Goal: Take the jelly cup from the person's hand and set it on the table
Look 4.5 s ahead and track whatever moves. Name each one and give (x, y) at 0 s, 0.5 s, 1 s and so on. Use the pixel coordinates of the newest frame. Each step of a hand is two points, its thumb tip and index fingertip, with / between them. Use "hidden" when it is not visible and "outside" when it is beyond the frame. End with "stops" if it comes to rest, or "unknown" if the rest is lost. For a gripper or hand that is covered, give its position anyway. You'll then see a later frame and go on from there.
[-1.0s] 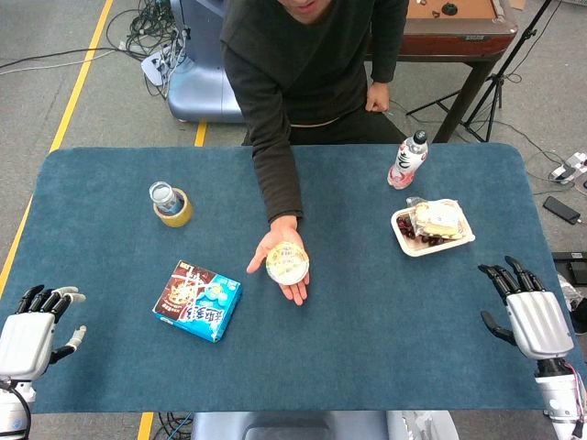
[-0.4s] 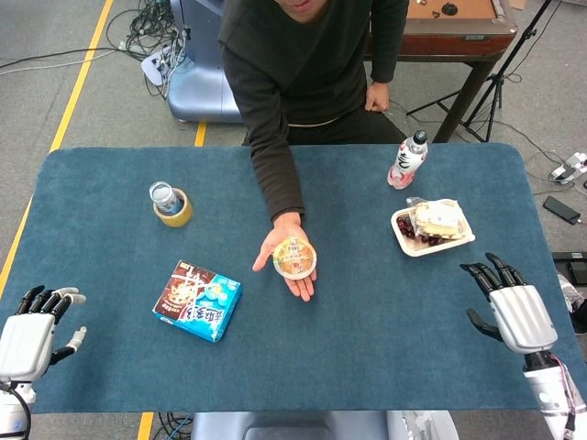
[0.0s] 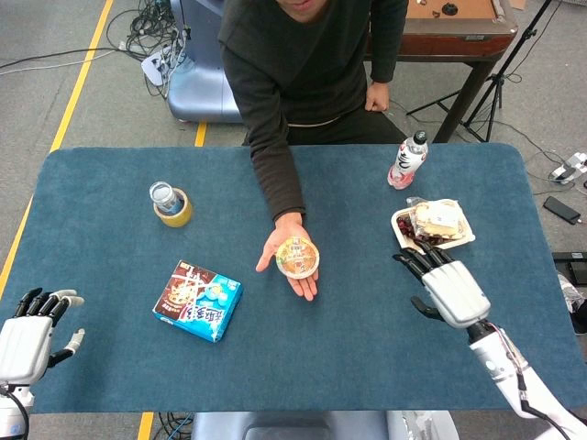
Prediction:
jelly cup with orange lid: (297, 258) (296, 258) (296, 258) (298, 255) (332, 250) (372, 253) (376, 263) stops
left robot hand: (82, 331)/(83, 301) (76, 333)/(77, 302) (71, 335)/(71, 305) (68, 335)/(67, 305) (71, 335)/(71, 305) (75, 335)/(75, 305) (75, 336)/(75, 306) (73, 336)/(73, 305) (73, 332)/(73, 302) (78, 330)/(78, 300)
right robot hand: (413, 299)/(393, 257) (333, 296)/(300, 244) (300, 288)/(264, 238) (291, 273)/(276, 252) (319, 262)/(310, 247) (360, 264)/(354, 250) (365, 274)/(349, 246) (369, 264)/(347, 229) (425, 272)/(411, 232) (473, 298)/(466, 258)

